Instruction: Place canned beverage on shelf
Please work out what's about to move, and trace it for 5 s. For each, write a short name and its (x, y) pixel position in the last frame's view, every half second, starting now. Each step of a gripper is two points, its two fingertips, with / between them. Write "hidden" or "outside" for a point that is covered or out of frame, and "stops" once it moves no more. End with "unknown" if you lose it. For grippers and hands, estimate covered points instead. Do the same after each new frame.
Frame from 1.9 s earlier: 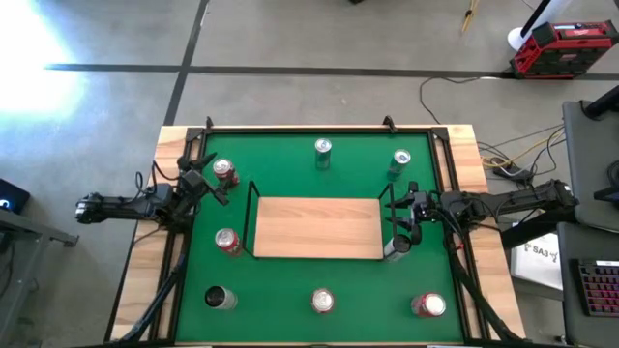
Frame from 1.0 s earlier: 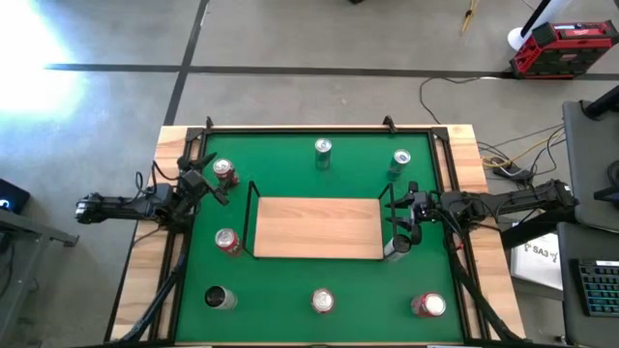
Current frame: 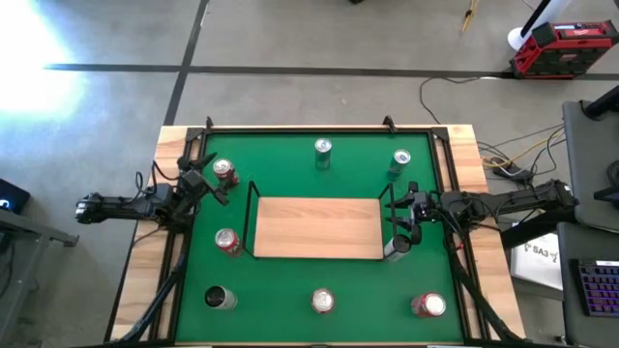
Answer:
red soda can: (226, 173) (226, 173) (226, 173) (226, 173) (226, 173) (226, 173) (226, 173) (225, 173) (224, 173) (226, 171) (233, 158)
robot's left gripper: (218, 154)/(234, 169) (216, 153)/(233, 167) (210, 151)/(227, 160) (209, 139)/(230, 147) (216, 163)/(236, 153) (214, 176)/(233, 158) (219, 183)/(235, 163) (216, 182)/(230, 163) (219, 183)/(232, 164) (221, 181)/(231, 168) (226, 163)/(238, 150)

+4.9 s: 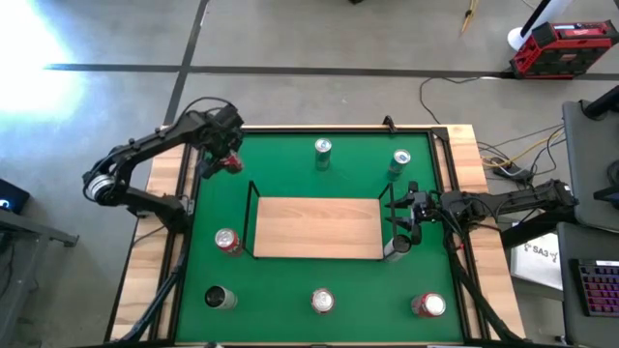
red soda can: (230, 160) (247, 146) (267, 158) (285, 183) (283, 200) (280, 203) (278, 204) stops
robot's left gripper: (225, 166)/(237, 153) (241, 150)/(257, 142) (261, 154)/(278, 153) (277, 181)/(296, 184) (275, 197)/(294, 200) (271, 201)/(289, 202) (269, 203)/(287, 203) (266, 207)/(285, 207) (266, 207)/(287, 207) (265, 203)/(291, 203) (276, 172)/(302, 174)

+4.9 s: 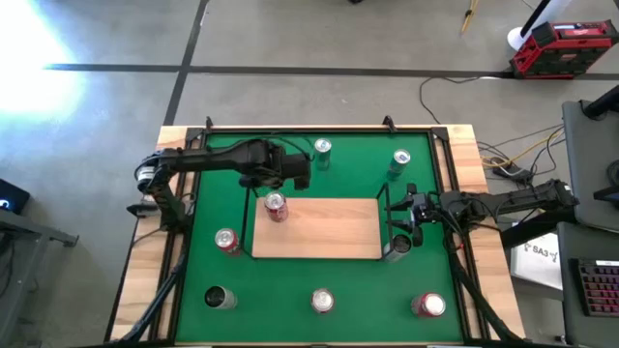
slim silver can: (323, 155) (323, 155) (323, 155) (322, 155) (321, 155) (315, 165) (315, 185) (313, 200) hidden hidden hidden
robot's left gripper: (271, 179)/(297, 181) (301, 155)/(325, 160) (310, 150)/(333, 153) (312, 148)/(332, 152) (316, 151)/(328, 154) (309, 158)/(321, 161) (310, 178)/(322, 183) (308, 195)/(322, 200) (303, 201)/(317, 204) stops

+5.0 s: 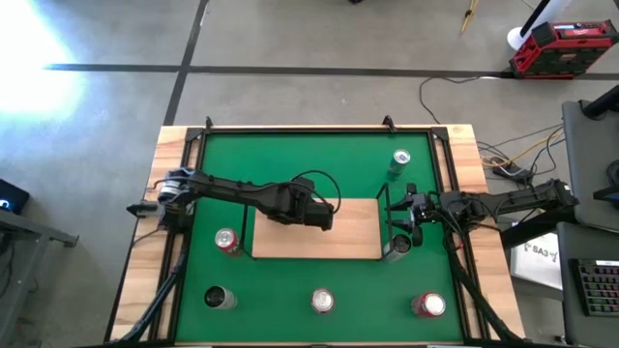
robot's left gripper: (300, 202)/(314, 207) (300, 202)/(313, 208) (299, 202)/(313, 208) (296, 201)/(315, 209) (295, 200)/(322, 200) (293, 205)/(318, 197) (296, 207)/(314, 201) (298, 204)/(313, 204) (298, 205)/(314, 208) (300, 201)/(319, 207) (283, 206)/(309, 214)

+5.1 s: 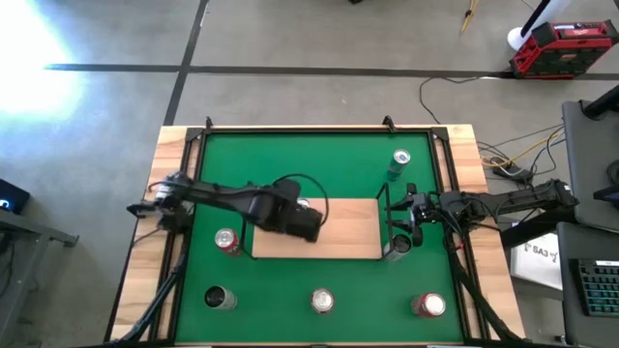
robot's left gripper: (282, 205)/(308, 213) (278, 220)/(302, 227) (268, 252)/(290, 258) (239, 264)/(257, 265) (210, 245)/(226, 239) (213, 239)/(233, 225) (226, 247)/(238, 225) (221, 248)/(233, 226) (220, 251)/(232, 230) (220, 252)/(231, 235) (215, 249)/(227, 233)

